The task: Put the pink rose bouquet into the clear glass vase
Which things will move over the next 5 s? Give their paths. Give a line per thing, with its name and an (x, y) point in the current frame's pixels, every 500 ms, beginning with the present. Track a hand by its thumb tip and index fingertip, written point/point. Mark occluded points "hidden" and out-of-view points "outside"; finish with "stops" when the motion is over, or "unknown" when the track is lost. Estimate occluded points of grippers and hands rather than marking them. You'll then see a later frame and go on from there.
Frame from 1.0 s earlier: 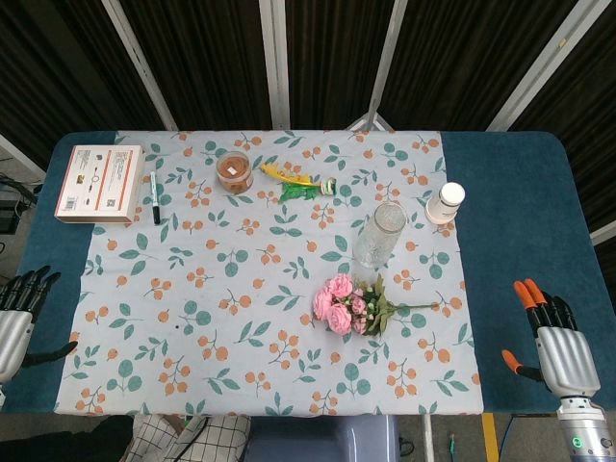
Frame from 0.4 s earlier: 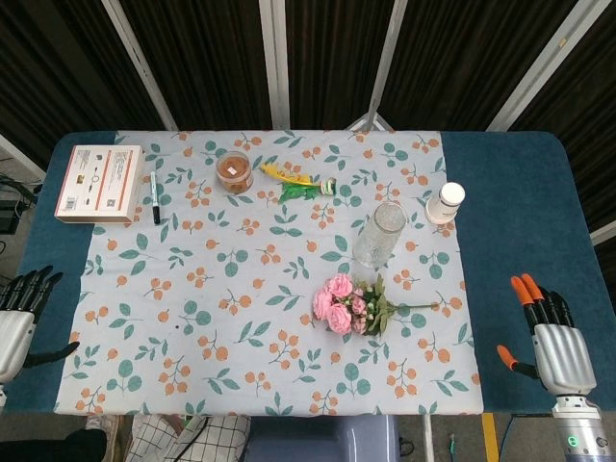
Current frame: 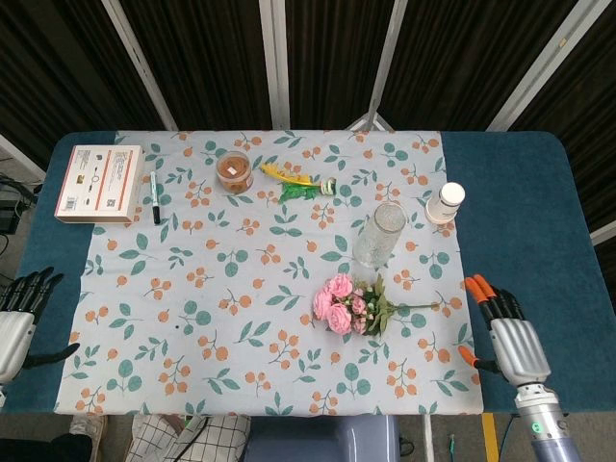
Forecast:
pink rose bouquet: (354, 305) (354, 305) (354, 305) (354, 305) (353, 312) (381, 282) (449, 199) (433, 130) (409, 115) (418, 139) (417, 168)
right robot hand: (460, 346)/(466, 278) (403, 342)/(401, 278) (376, 339)/(372, 275) (360, 331)/(356, 270) (352, 330)/(353, 294) (374, 299)/(385, 266) (425, 220)/(452, 198) (403, 150)/(437, 142) (381, 133)/(413, 126) (392, 152)/(421, 148) (391, 180)/(421, 173)

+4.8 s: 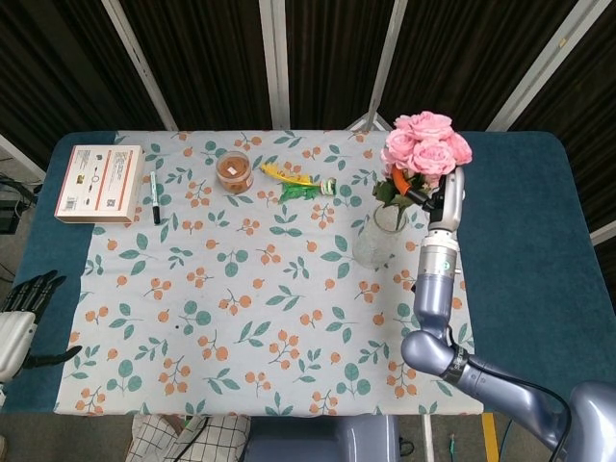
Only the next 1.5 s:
pink rose bouquet: (422, 158) (411, 184) (411, 197) (412, 204)
right robot hand: (395, 167)/(425, 164) (385, 198)/(413, 187) (380, 214)/(416, 197) (398, 238)/(439, 202)

